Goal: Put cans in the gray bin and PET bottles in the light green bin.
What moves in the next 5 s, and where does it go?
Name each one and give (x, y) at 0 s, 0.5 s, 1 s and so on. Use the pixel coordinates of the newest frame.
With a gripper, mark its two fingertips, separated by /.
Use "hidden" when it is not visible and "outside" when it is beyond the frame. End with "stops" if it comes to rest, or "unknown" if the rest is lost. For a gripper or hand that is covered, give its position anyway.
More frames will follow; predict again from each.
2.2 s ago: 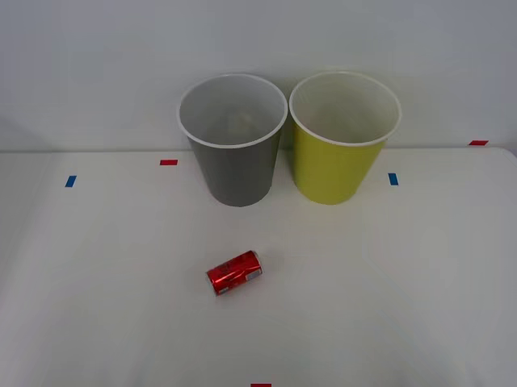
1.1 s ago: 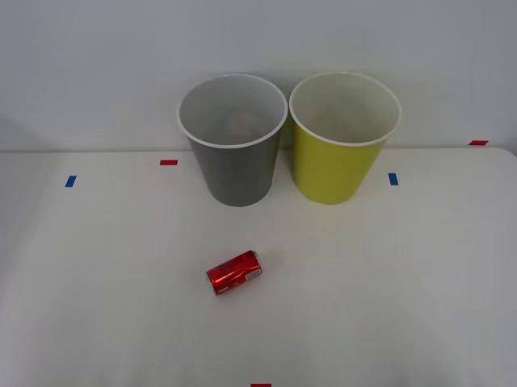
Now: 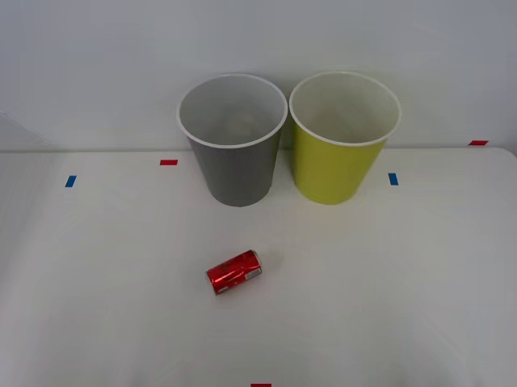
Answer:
robot's left gripper: outside outside outside outside/(56, 385) (130, 369)/(99, 343) (170, 338)/(143, 310) (196, 320)/(173, 292) (207, 309)/(174, 271) (227, 302)/(195, 262) (238, 301)/(207, 261) (239, 294)/(208, 254)

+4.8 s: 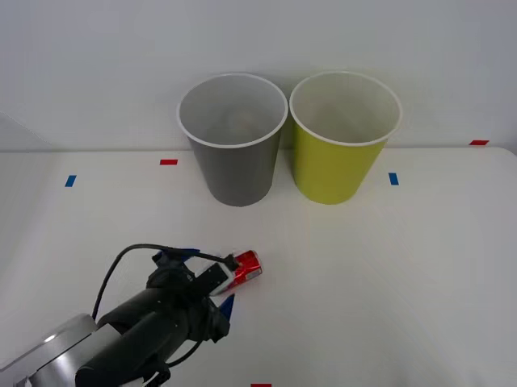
red soda can: (234, 273) (234, 273) (234, 273) (234, 273) (234, 273) (234, 273) (234, 273) (235, 273) (236, 275) (234, 272) (210, 255)
robot's left gripper: (230, 295)/(200, 255) (248, 295)/(217, 254) (243, 295)/(213, 253) (246, 300)/(219, 259) (248, 298)/(224, 255) (259, 294)/(237, 252) (258, 289)/(237, 249) (260, 288)/(239, 249) (251, 273)/(247, 266) (250, 269)/(249, 268) (225, 250)/(225, 249)

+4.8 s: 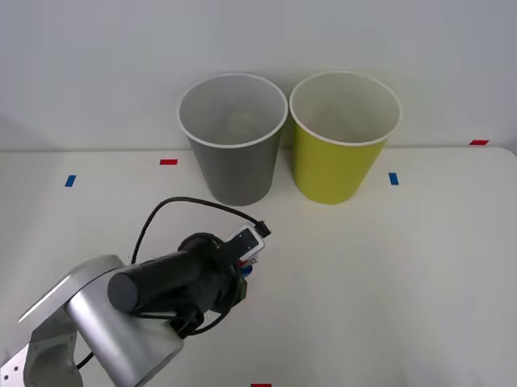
red soda can: (230, 265) (181, 239) (121, 199) (98, 154) (110, 94) (147, 54) (191, 31) (214, 29) (229, 29) hidden hidden
robot's left gripper: (241, 257)/(240, 256) (188, 228)/(188, 228) (125, 192)/(124, 191) (102, 135)/(101, 134) (119, 69)/(118, 68) (154, 26)/(153, 26) (197, 7)/(197, 7) (224, 4)/(223, 4) (234, 10)/(233, 10) (236, 11)/(231, 10) (258, 21)/(208, 11)

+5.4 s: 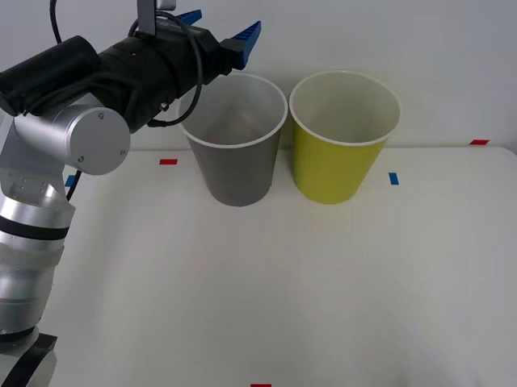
robot's left gripper: (257, 26)/(204, 15) (218, 74)/(163, 57) (173, 120)/(118, 108) (134, 164)/(77, 157) (108, 198)/(44, 192) (92, 237)/(26, 238) (78, 280)/(1, 281) (75, 331)/outside (72, 363)/outside stops

